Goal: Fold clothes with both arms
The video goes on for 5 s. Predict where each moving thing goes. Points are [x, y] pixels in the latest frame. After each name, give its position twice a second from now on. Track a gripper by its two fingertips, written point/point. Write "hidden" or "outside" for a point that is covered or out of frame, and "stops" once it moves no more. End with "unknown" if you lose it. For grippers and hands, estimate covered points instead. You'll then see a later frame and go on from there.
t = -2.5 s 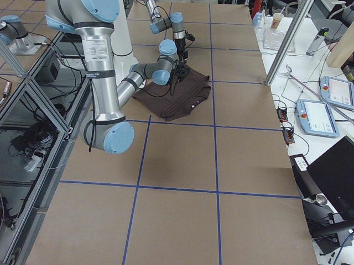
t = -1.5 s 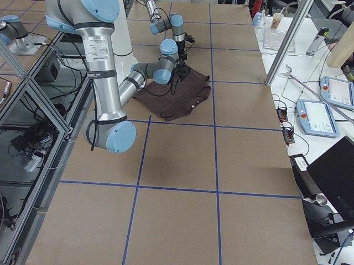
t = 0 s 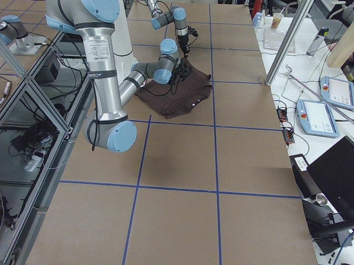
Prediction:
dark brown shirt: [176, 90] [190, 86] [199, 84] [203, 85] stops
robot's left gripper: [186, 58]/[186, 58] [212, 56]/[212, 56] [230, 65]/[230, 66] [236, 65]/[236, 66] [221, 56]/[224, 57] [217, 55]/[220, 57] stops
robot's right gripper: [183, 74]/[174, 84] [185, 74]/[177, 84] [186, 71]/[178, 81] [187, 69]/[178, 80] [180, 75]/[174, 86] [175, 81]/[173, 90] [174, 87]/[173, 95] [174, 93]/[173, 101] [174, 90]/[172, 98] [174, 86]/[169, 92] [173, 88]/[168, 93]

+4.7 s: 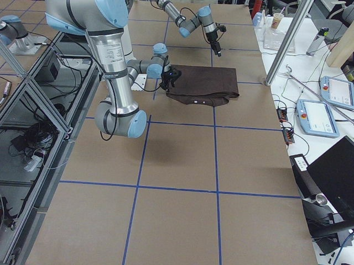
robot's left gripper: [216, 55]/[219, 57] [216, 55]/[219, 57] [216, 55]/[219, 57] [216, 55]/[219, 57] [216, 54]/[219, 56] [213, 52]/[216, 54] [196, 54]/[200, 55] [178, 59]/[182, 61] [169, 63]/[172, 65] [168, 64]/[170, 66] [167, 65]/[169, 67]
robot's right gripper: [173, 87]/[168, 92] [173, 89]/[167, 93] [172, 91]/[167, 95] [171, 92]/[166, 97] [169, 94]/[168, 95] [169, 92]/[168, 93] stops

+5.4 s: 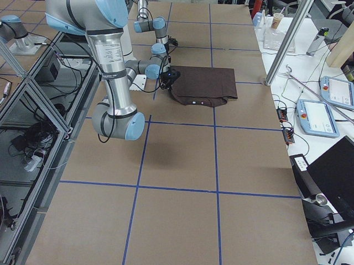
dark brown shirt: [202, 85] [200, 84] [197, 84] [195, 83] [197, 83] [200, 83] [203, 83] stops
robot's left gripper: [167, 67]/[168, 68] [168, 67]/[168, 68] [168, 65]/[168, 65] [161, 55]/[161, 55] [168, 51]/[168, 51] [184, 50]/[184, 50] [197, 52]/[197, 52] [203, 55]/[203, 55] [215, 60]/[215, 60] [223, 53]/[226, 56] [216, 37]/[217, 41]
robot's right gripper: [170, 90]/[170, 91] [170, 90]/[170, 91] [170, 89]/[170, 90] [165, 84]/[164, 85] [174, 76]/[173, 76] [191, 76]/[191, 77] [204, 80]/[203, 80] [209, 81]/[208, 81] [218, 84]/[217, 85] [236, 85]/[231, 92] [242, 101]/[236, 113]

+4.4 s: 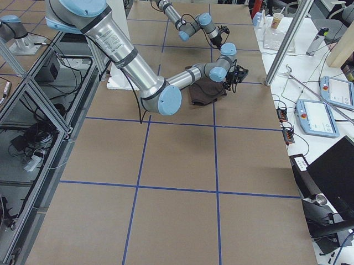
robot's left gripper: [223, 54]/[226, 57] [217, 41]/[219, 45] [216, 12]/[214, 16] outside outside outside outside outside/[199, 4] stops
robot's right gripper: [234, 84]/[229, 90] [241, 95]/[234, 107] [239, 135]/[239, 151] [230, 154]/[232, 173] [210, 164]/[211, 183] [205, 165]/[206, 183] [204, 166]/[205, 185] stops

